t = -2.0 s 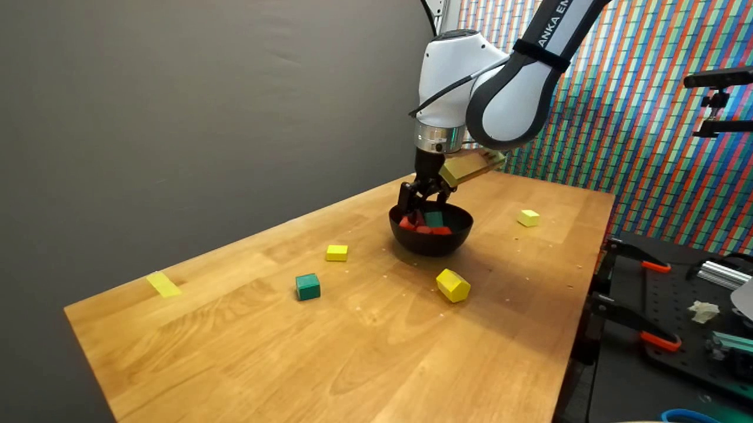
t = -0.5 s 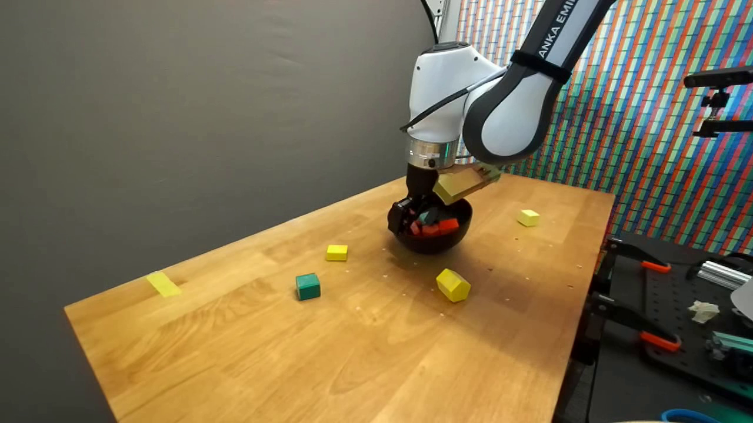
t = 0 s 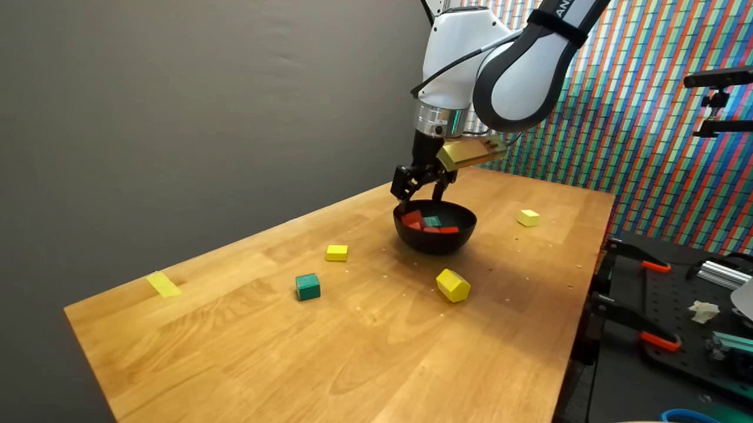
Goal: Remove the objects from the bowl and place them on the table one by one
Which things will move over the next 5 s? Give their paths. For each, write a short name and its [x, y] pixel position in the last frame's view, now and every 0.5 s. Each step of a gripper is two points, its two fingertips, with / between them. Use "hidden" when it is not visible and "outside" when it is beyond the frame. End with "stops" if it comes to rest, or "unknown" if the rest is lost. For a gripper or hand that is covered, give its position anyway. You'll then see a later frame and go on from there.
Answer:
small red block: [448, 233] [448, 233] [448, 233] [449, 233] [453, 232] [454, 225] [453, 182] [467, 144] [485, 149] [490, 168] [494, 184]
small red block: [432, 233] [432, 233] [432, 233] [432, 233] hidden [448, 229] [449, 193] [462, 154] [481, 157] [485, 175] [488, 188]
gripper: [434, 201]/[404, 212] [443, 208]/[420, 216] [450, 212]/[424, 221] [457, 231]/[432, 244] [462, 237]/[444, 251] [457, 238]/[443, 249] [447, 191]/[431, 200] [468, 143]/[449, 147] [493, 164]/[474, 167] [496, 183]/[476, 186] [498, 190]/[477, 193]

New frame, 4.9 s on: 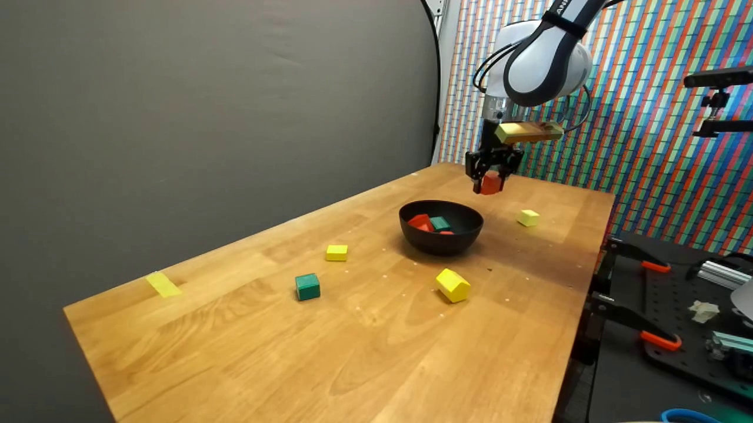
small red block: [493, 181] [501, 201] stops
gripper: [497, 190]/[478, 193] [498, 188]/[468, 192] [490, 187]/[460, 191] [447, 180]/[414, 182] [448, 192]/[416, 196] [461, 218]/[428, 225] [453, 220]/[419, 226] [445, 227]/[411, 233] [447, 229]/[412, 234] [447, 211]/[411, 215] [452, 206]/[421, 209]

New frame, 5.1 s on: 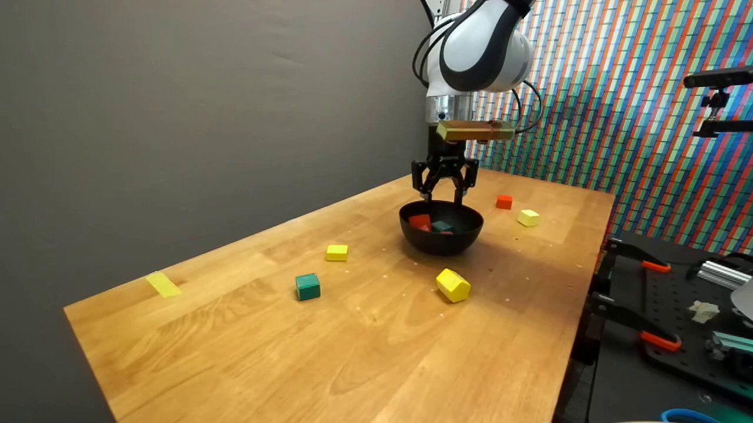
small red block: [446, 236] [446, 236] [446, 236] [446, 236] [446, 236] [446, 236] [446, 231] [445, 191] [445, 175] [439, 187] [432, 200]
gripper: [456, 207]/[429, 210] [476, 205]/[442, 211] [474, 218]/[450, 224] [468, 221]/[443, 228] [461, 223]/[438, 230] [463, 235]/[442, 243] [458, 240]/[445, 245] [453, 192]/[441, 195] [454, 172]/[441, 173] [454, 195]/[431, 198] [456, 172]/[424, 174]

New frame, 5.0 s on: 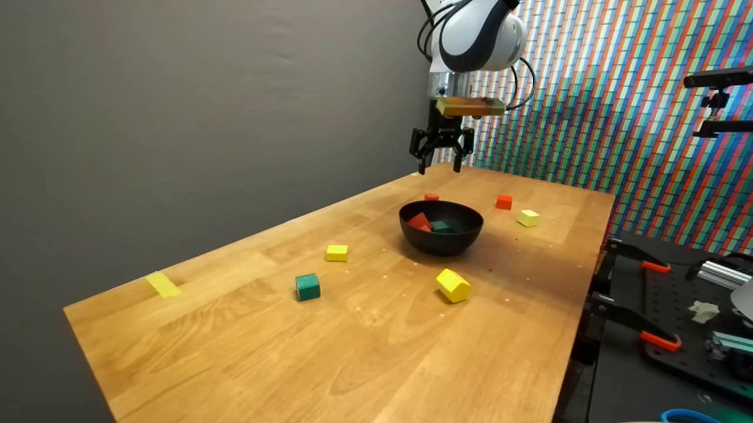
red hexagonal block: [418, 222] [418, 222] [418, 222] [417, 222] [416, 221] [414, 221] [424, 224] [422, 208] [404, 174] [382, 203] [369, 219]
red wedge block: [425, 230] [425, 230] [425, 230] [424, 230] [421, 230] [418, 229] [420, 229] [408, 213] [414, 226] stops
gripper: [456, 172]/[424, 174] [460, 184]/[425, 186] [472, 199]/[437, 203] [469, 220]/[439, 226] [446, 237]/[419, 241] [432, 234]/[404, 236] [429, 240]/[414, 241] [427, 218]/[412, 218] [407, 178]/[393, 177] [383, 212]/[370, 214] [379, 206]/[355, 211]

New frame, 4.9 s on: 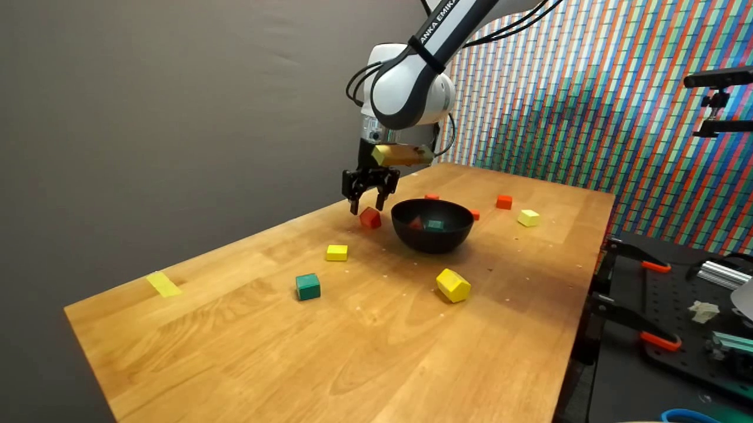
gripper: [378, 210]/[355, 214] [407, 168]/[384, 175] [438, 160]/[421, 168] [424, 202]/[405, 213] [419, 218]/[405, 227] [425, 224]/[414, 233] [438, 233]/[431, 240] [430, 229]/[425, 233] [427, 184]/[426, 184] [448, 180]/[434, 184] [447, 211]/[421, 217]

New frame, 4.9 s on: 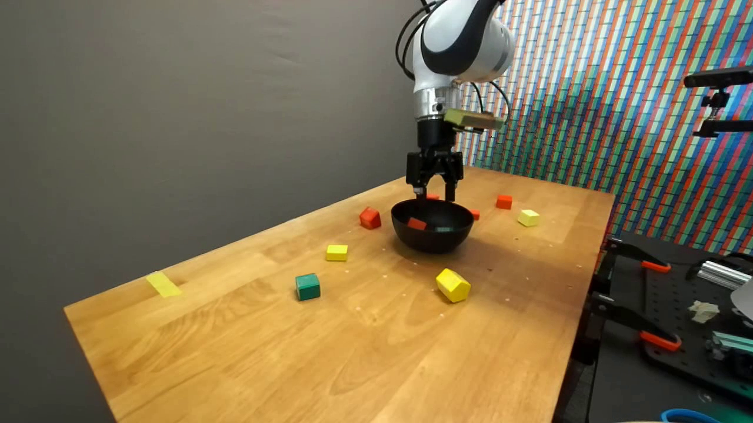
dark green cube: [440, 234] [442, 232] [444, 230] [447, 229] [450, 229] [454, 229] [453, 229] [452, 229] [449, 220] [490, 246] [530, 271]
gripper: [450, 201]/[425, 206] [443, 227]/[418, 234] [448, 226]/[422, 236] [476, 230]/[461, 239] [465, 227]/[463, 229] [459, 222]/[448, 228] [459, 224]/[435, 238] [456, 233]/[442, 242] [449, 217]/[435, 224] [459, 200]/[442, 205] [533, 252]/[513, 261]

